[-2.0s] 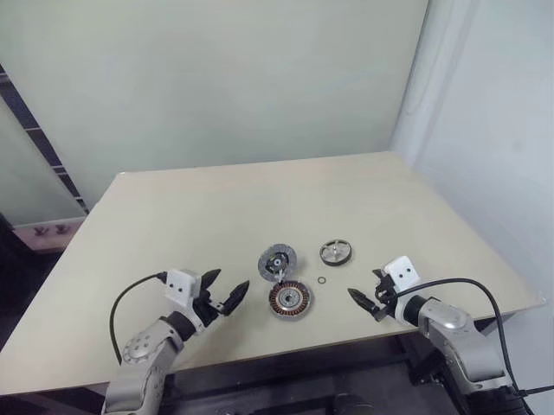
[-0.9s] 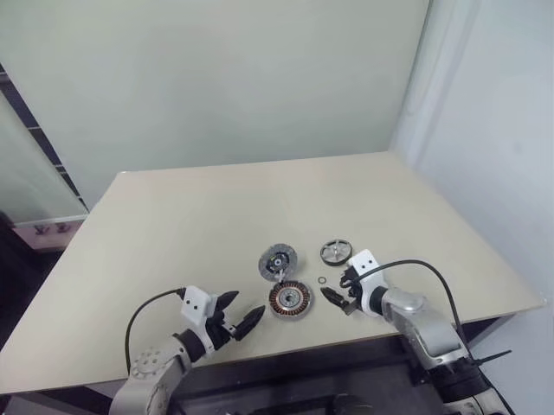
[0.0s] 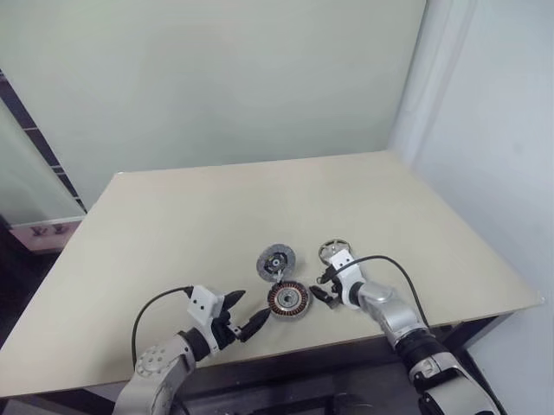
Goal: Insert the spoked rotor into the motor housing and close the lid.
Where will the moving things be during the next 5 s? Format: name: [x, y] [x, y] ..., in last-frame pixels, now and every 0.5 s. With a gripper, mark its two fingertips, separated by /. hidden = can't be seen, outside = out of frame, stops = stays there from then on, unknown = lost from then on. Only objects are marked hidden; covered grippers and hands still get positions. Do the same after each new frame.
small black ring washer: [320, 280] [318, 280] [314, 280] [294, 288] [285, 297] stops
left gripper: [246, 290]/[270, 309] [246, 290]/[270, 309] [245, 291]/[269, 309] [241, 293]/[266, 311] [240, 297]/[264, 317] [241, 300]/[264, 320] stops
right gripper: [309, 286]/[332, 271] [312, 284]/[324, 275] [313, 282]/[317, 278] [293, 290]/[297, 286] [284, 298]/[288, 294] stops

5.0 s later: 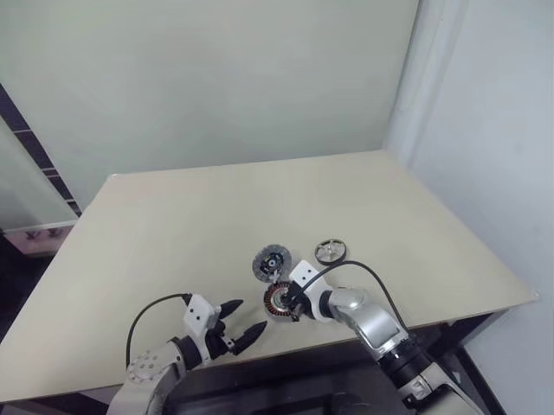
spoked metal rotor: [332, 252] [332, 252] [332, 252] [332, 252] [332, 252] [330, 252] [328, 251] [330, 251] [329, 247] [327, 243] [313, 266]
right gripper: [283, 301]/[287, 297] [272, 311]/[293, 290] [282, 300]/[287, 296] [286, 294]/[289, 290] [305, 259]/[322, 251] [330, 230]/[338, 247] [327, 240]/[334, 254] [332, 245]/[335, 252] [335, 247]/[338, 252] [335, 242]/[338, 247] [323, 265]/[325, 270]

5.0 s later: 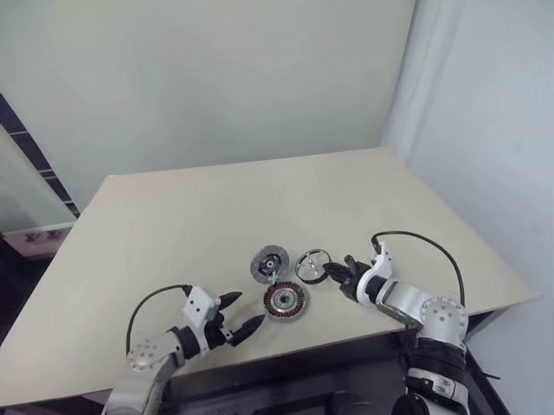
spoked metal rotor: [313, 266] [302, 280] [291, 288] [280, 284] [278, 287] [282, 295] stops
right gripper: [323, 265]/[325, 270] [312, 278]/[315, 283] [300, 286]/[303, 291] [285, 283]/[289, 287] [283, 285]/[288, 289] [288, 291]/[293, 297] [287, 286]/[293, 294] [292, 284]/[297, 290] [284, 295]/[287, 294] [283, 303]/[288, 294] [287, 310]/[294, 292]

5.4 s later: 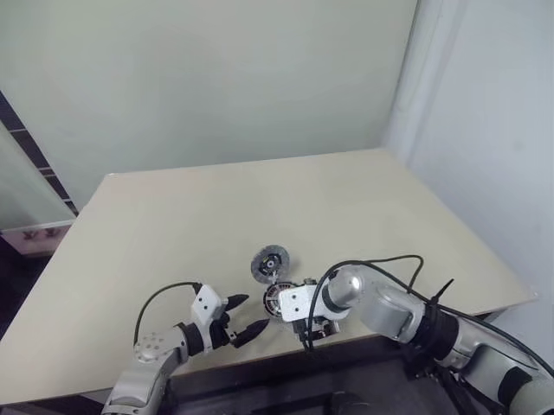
spoked metal rotor: [284, 299] [283, 299] [289, 294] [285, 297] [280, 303] [276, 306] stops
motor housing with copper coils: [285, 302] [284, 302] [289, 296] [286, 299] [280, 305] [277, 308] stops
round gray motor lid: [270, 265] [269, 265] [293, 265] [299, 269] [299, 274] [299, 278] hidden [299, 280] [290, 282] [277, 288] [276, 290]
left gripper: [249, 296]/[269, 319] [250, 299]/[270, 322] [250, 299]/[271, 322] [244, 299]/[266, 321] [237, 298]/[259, 320] [231, 296]/[254, 317] [230, 295]/[254, 315] [230, 293]/[254, 314] [227, 292]/[250, 312] stops
right gripper: [290, 316]/[299, 290] [287, 318]/[295, 289] [284, 314]/[294, 283] [275, 314]/[292, 288] [264, 315]/[290, 295] [256, 314]/[285, 297] [248, 305]/[271, 284] [276, 258]/[292, 241] [292, 267]/[304, 248] [277, 295]/[291, 272] [274, 297]/[287, 274]

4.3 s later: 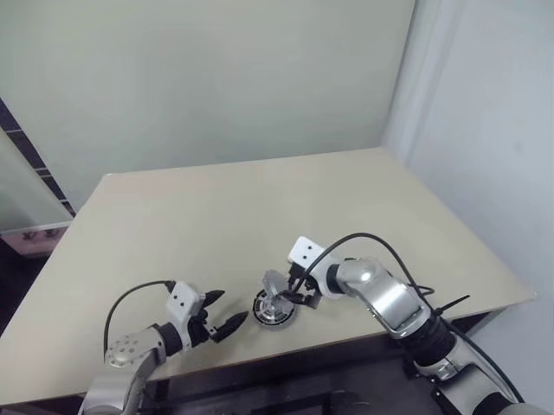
round gray motor lid: [277, 287] [276, 290] [275, 292] [274, 294] [273, 298] [272, 302] [273, 306] stops
left gripper: [225, 290]/[248, 311] [225, 291]/[248, 312] [224, 291]/[248, 312] [223, 291]/[247, 313] [224, 292]/[247, 313] [224, 292]/[247, 313] [224, 297]/[247, 318] [223, 297]/[247, 317] [224, 297]/[248, 316] [225, 303]/[249, 323] [227, 309]/[250, 329]
right gripper: [279, 294]/[293, 271] [275, 296]/[289, 273] [271, 299]/[285, 276] [267, 301]/[281, 278] [265, 305]/[277, 282] [262, 309]/[273, 286] [263, 314]/[271, 290] stops

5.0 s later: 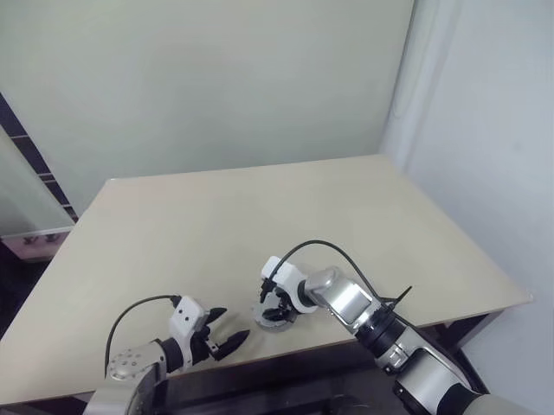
motor housing with copper coils: [274, 311] [274, 311] [274, 311] [274, 311] [274, 311] [274, 311] [279, 311] [282, 311] [286, 310] stops
round gray motor lid: [273, 309] [273, 309] [273, 309] [274, 309] [274, 309] [274, 309] [278, 308] [281, 308] stops
left gripper: [227, 309]/[250, 329] [234, 313]/[248, 326] [241, 317]/[246, 322] [244, 319]/[245, 321] [246, 318]/[247, 320] [249, 316]/[251, 319] [256, 315]/[258, 318] [260, 317]/[262, 320] [264, 318]/[266, 321] stops
right gripper: [262, 315]/[267, 291] [263, 315]/[268, 292] [264, 316]/[268, 293] [264, 316]/[268, 293] [264, 316]/[268, 292] [264, 316]/[268, 292] [266, 318]/[272, 294] [267, 319]/[275, 295] [268, 305]/[283, 282] [286, 293]/[294, 287] [287, 293]/[301, 300]

